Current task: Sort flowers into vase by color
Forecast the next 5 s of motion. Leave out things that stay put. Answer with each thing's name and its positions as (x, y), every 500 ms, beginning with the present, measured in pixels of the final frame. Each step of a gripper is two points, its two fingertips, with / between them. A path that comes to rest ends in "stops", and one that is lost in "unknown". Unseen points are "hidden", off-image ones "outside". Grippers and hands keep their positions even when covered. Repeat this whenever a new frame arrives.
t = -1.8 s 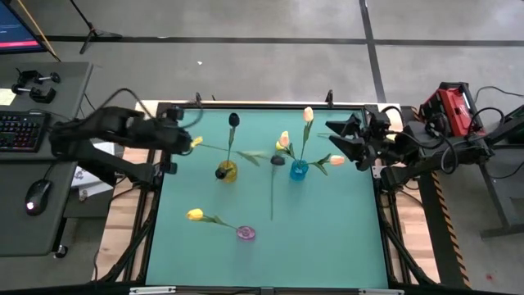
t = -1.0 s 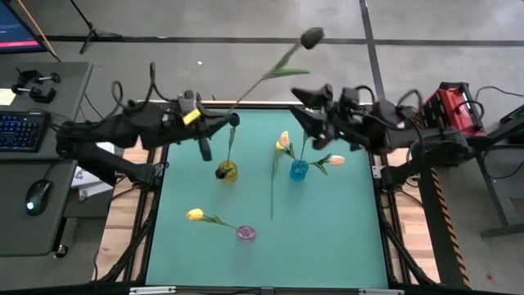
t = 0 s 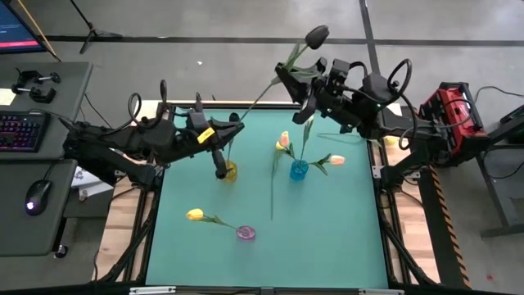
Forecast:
black tulip: (285, 73) (281, 81) (230, 134) (222, 139) (221, 142) (220, 145) (214, 147) stops
robot's left gripper: (243, 124)/(243, 125) (205, 116)/(209, 127) (195, 122)/(197, 135) (194, 122)/(196, 135) (194, 122)/(196, 135) (194, 122)/(196, 135) (194, 122)/(196, 134) (193, 121)/(195, 134) (196, 123)/(198, 136) (196, 123)/(198, 135) (187, 93)/(195, 101)
robot's right gripper: (277, 68)/(278, 66) (272, 79)/(272, 79) (225, 131)/(225, 131) (216, 134)/(216, 134) (216, 137)/(216, 137) (214, 144)/(217, 139) (227, 137)/(236, 120) (301, 100)/(317, 87) (345, 125)/(360, 131) (354, 131)/(359, 143) (346, 129)/(349, 139)

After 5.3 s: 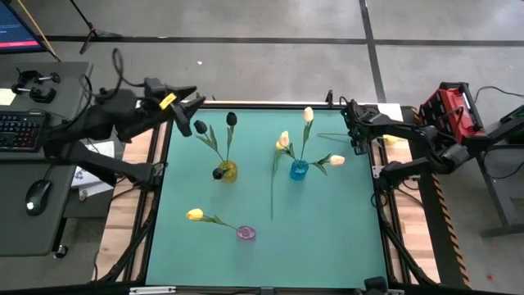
yellow tulip: (360, 138) (365, 135) (358, 71) (298, 124) (248, 172) (237, 200) (236, 204) (260, 200) (251, 202) stops
robot's left gripper: (197, 88)/(204, 97) (208, 93)/(214, 102) (204, 87)/(210, 96) (211, 84)/(215, 93) (224, 111)/(225, 120) (204, 144)/(198, 158) (182, 149)/(173, 163) (196, 145)/(191, 158) (199, 142)/(195, 155) stops
robot's right gripper: (350, 130)/(352, 139) (352, 135)/(352, 135) (349, 77)/(349, 77) (309, 89)/(309, 89) (248, 193)/(248, 193) (242, 217)/(242, 217) (237, 216)/(237, 216) (254, 210)/(254, 210) (245, 215)/(245, 215) (241, 210)/(241, 210) (240, 213)/(240, 213)

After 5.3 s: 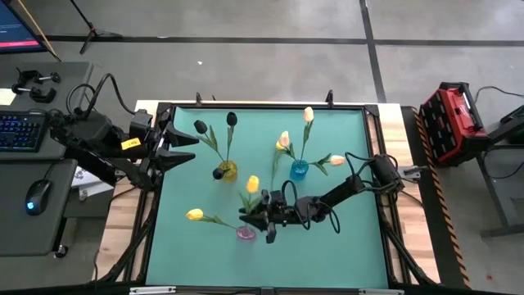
yellow tulip: (274, 178) (274, 178) (274, 178) (274, 178) (274, 178) (273, 178) (272, 193) (296, 217) (302, 221) stops
robot's right gripper: (240, 217)/(239, 212) (241, 231)/(239, 218) (263, 227)/(264, 212) (277, 234)/(286, 226) (270, 210)/(281, 205) (270, 209)/(279, 205) (290, 217)/(290, 217) (319, 242)/(319, 242) (324, 246)/(324, 246) (321, 249)/(327, 243) (313, 243)/(323, 234)

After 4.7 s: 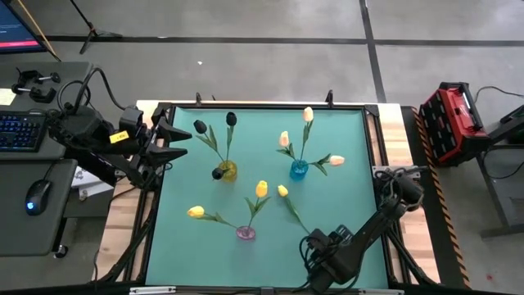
robot's left gripper: (191, 137)/(187, 151) (191, 136)/(187, 150) (191, 136)/(187, 150) (191, 136)/(187, 150) (192, 137)/(188, 150) (200, 147)/(198, 161) (213, 175)/(209, 188) (195, 159)/(191, 170) (195, 157)/(192, 168) (195, 154)/(192, 166) (195, 150)/(194, 162)
robot's right gripper: (319, 249)/(328, 240) (311, 240)/(322, 231) (320, 223)/(331, 217) (300, 225)/(309, 220) (298, 221)/(306, 215) (300, 226)/(307, 219) (297, 220)/(305, 213) (296, 224)/(303, 217) (294, 220)/(301, 213) stops

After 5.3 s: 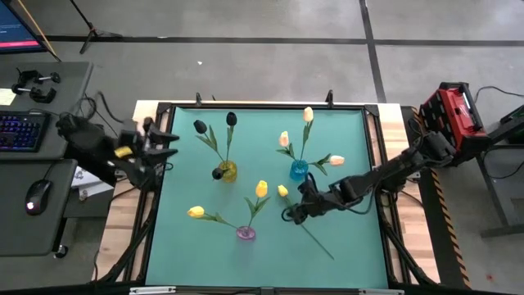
yellow tulip: (304, 222) (304, 222) (304, 222) (304, 222) (301, 210) (299, 197) (265, 206) (241, 215) (244, 215) (249, 214) (255, 213)
robot's left gripper: (181, 140)/(180, 152) (190, 156)/(186, 167) (182, 142)/(177, 152) (183, 136)/(179, 145) (182, 133)/(179, 141) (180, 129)/(177, 136) (180, 127)/(178, 135) (183, 134)/(180, 143) stops
robot's right gripper: (287, 214)/(295, 210) (285, 216)/(293, 211) (289, 213)/(297, 205) (290, 212)/(296, 207) (288, 209)/(289, 209) (290, 190)/(290, 190) (261, 204)/(261, 204) (234, 215)/(234, 215) (238, 211)/(238, 211) (243, 214)/(243, 213) (249, 221)/(252, 204)

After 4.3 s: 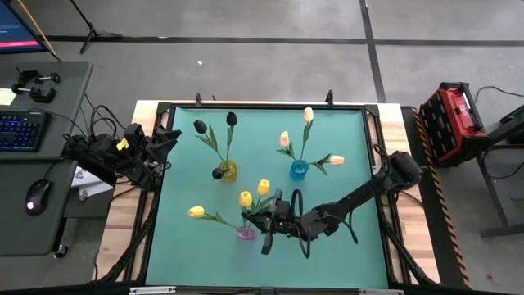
yellow tulip: (246, 215) (252, 213) (256, 213) (253, 218) (256, 218) stops
robot's left gripper: (181, 134)/(177, 142) (181, 134)/(177, 142) (180, 133)/(176, 141) (181, 133)/(176, 140) (180, 132)/(176, 140) (180, 132)/(176, 140) (186, 154)/(182, 162) (191, 159)/(190, 159) stops
robot's right gripper: (243, 212)/(243, 212) (246, 216)/(249, 207) (257, 219)/(260, 199) (249, 236)/(251, 218) (261, 242)/(262, 225) (291, 250)/(291, 235) (319, 224)/(319, 223) (324, 194)/(324, 194) (328, 223)/(328, 223) (319, 189)/(319, 189) (317, 177)/(317, 177)

